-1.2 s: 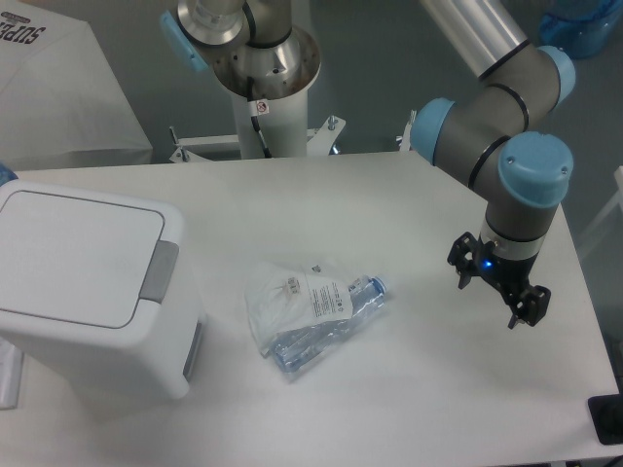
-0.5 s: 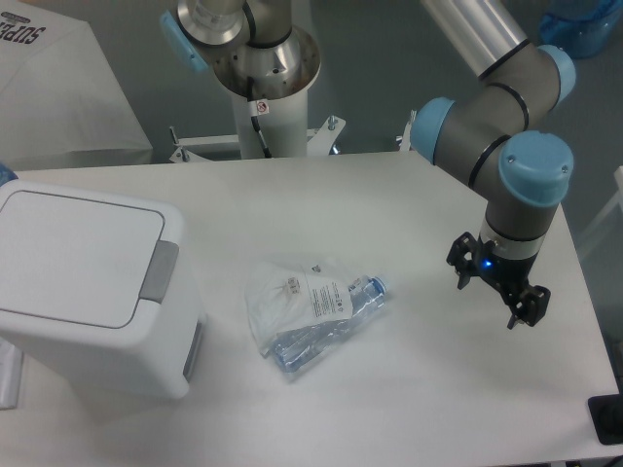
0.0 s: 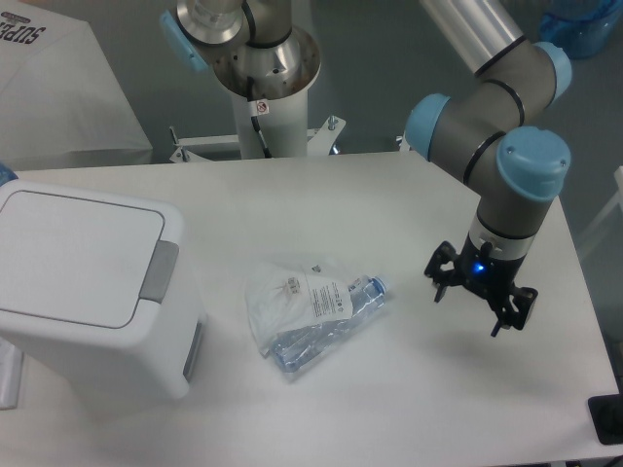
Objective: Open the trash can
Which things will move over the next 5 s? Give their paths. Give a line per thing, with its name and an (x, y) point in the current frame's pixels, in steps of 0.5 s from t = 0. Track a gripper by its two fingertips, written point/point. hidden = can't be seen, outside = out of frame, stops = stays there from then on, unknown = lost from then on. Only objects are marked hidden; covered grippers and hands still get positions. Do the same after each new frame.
white trash can lid: (76, 257) (76, 257) (76, 257) (76, 257) (76, 257) (76, 257) (76, 257) (76, 257) (69, 250) (35, 222) (9, 203)
gripper: (493, 329)/(441, 298) (465, 346)/(404, 329) (404, 360)/(340, 334) (327, 346)/(259, 316) (238, 302)/(169, 265) (223, 306)/(156, 268) (225, 310)/(159, 273) stops

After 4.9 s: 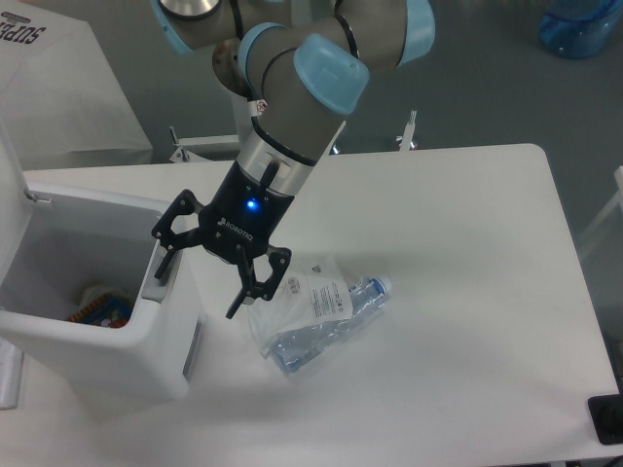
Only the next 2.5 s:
white trash can lid: (10, 199) (8, 212) stops
gripper: (228, 314)/(163, 278) (247, 303)/(177, 266) (296, 305)/(227, 270) (403, 317)/(340, 295) (495, 328)/(436, 303) (502, 335)/(448, 303)

